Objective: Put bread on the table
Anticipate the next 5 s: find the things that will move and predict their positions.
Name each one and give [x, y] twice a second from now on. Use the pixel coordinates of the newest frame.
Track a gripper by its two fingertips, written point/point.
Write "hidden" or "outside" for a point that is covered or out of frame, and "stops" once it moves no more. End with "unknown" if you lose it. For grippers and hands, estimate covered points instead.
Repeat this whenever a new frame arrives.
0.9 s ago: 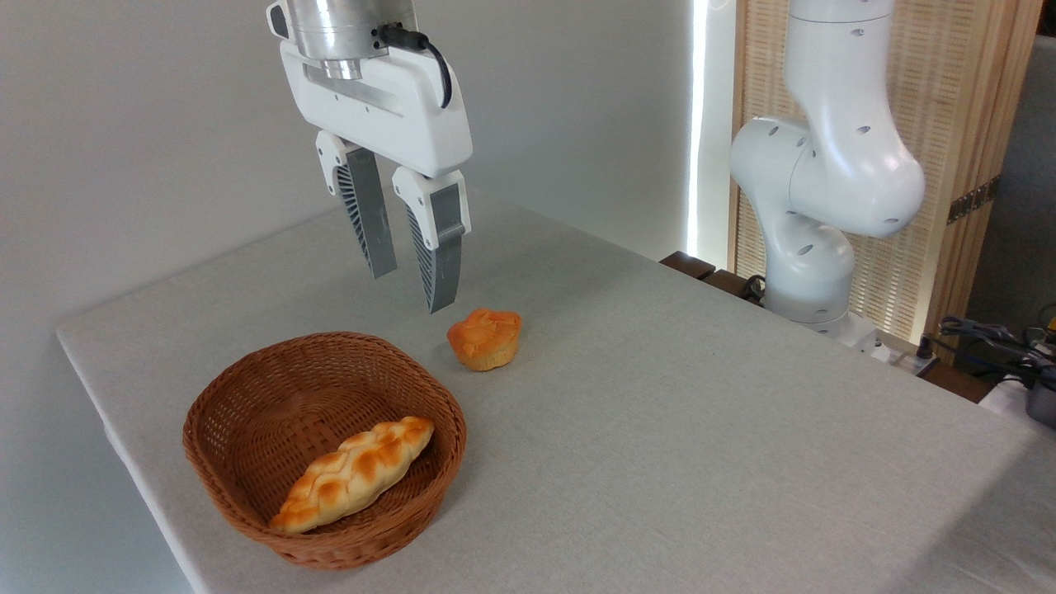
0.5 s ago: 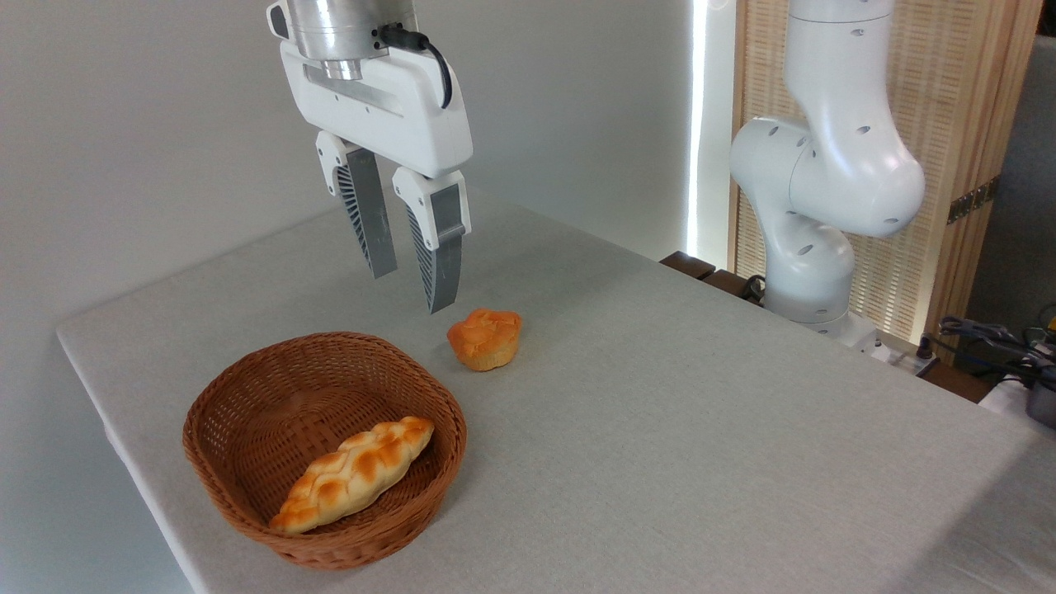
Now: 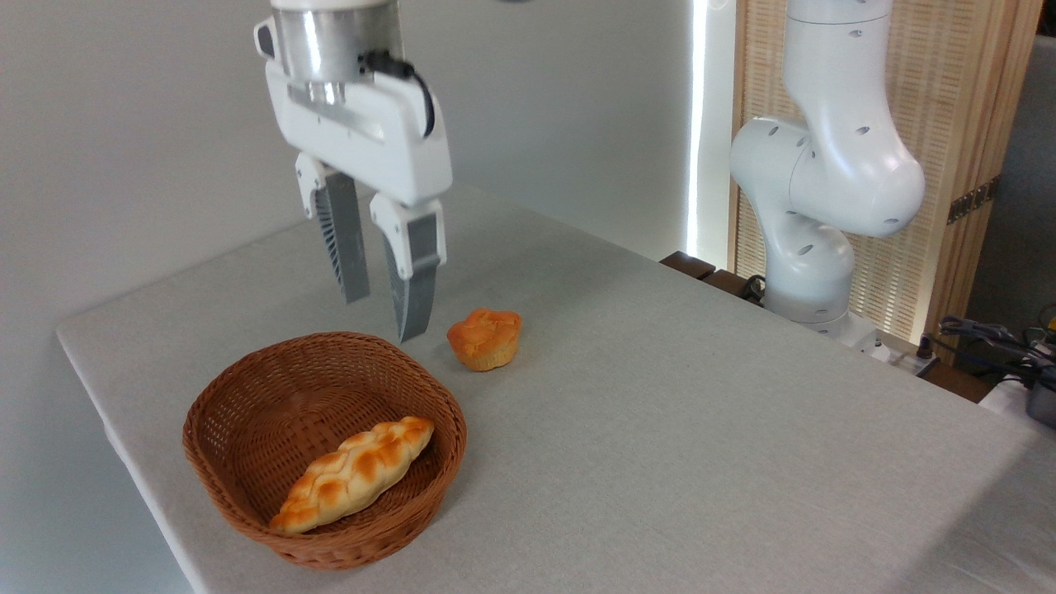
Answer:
long braided bread loaf: [351, 475] [351, 475] [351, 475] [351, 475] [351, 475] [348, 474] [346, 472] [338, 457] [330, 404] [502, 374] [552, 395]
robot gripper: [356, 299]/[412, 338] [327, 393]/[386, 434] [337, 429]/[386, 472] [340, 442]/[386, 480] [343, 445]/[383, 480] [356, 457]/[371, 467] [355, 454]/[370, 465] [346, 436]/[363, 447] [338, 383]/[356, 394] [508, 357]/[523, 367] [556, 377]/[573, 386]

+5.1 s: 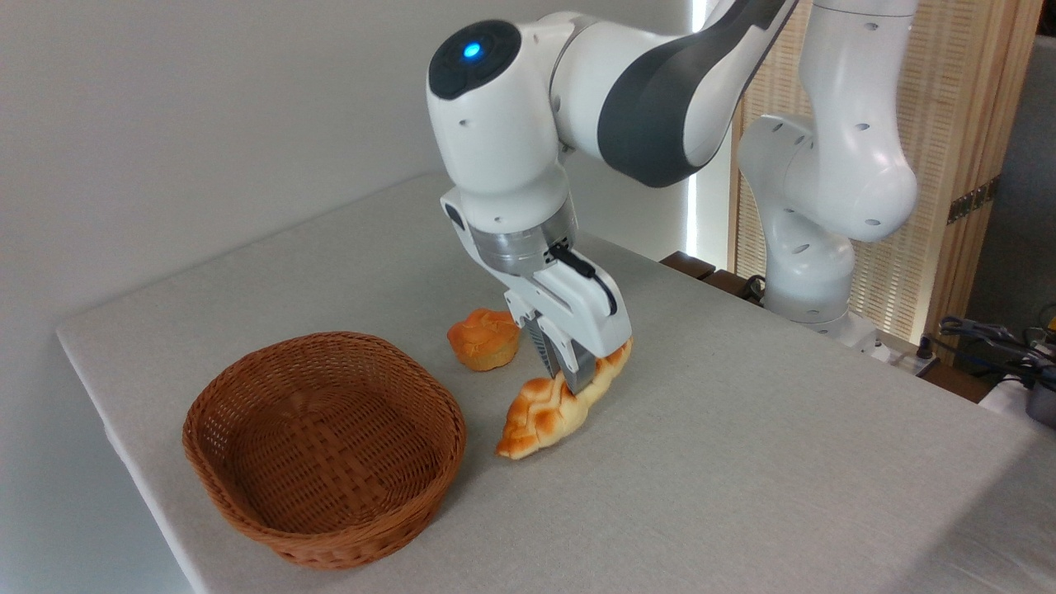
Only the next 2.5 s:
long braided bread loaf: [563, 399] [568, 406] [596, 434] stops
robot gripper: [566, 381]/[582, 389] [569, 388]/[587, 399] [544, 368]/[601, 411] [484, 337]/[538, 380] [423, 307]/[475, 350] [375, 282]/[424, 325]

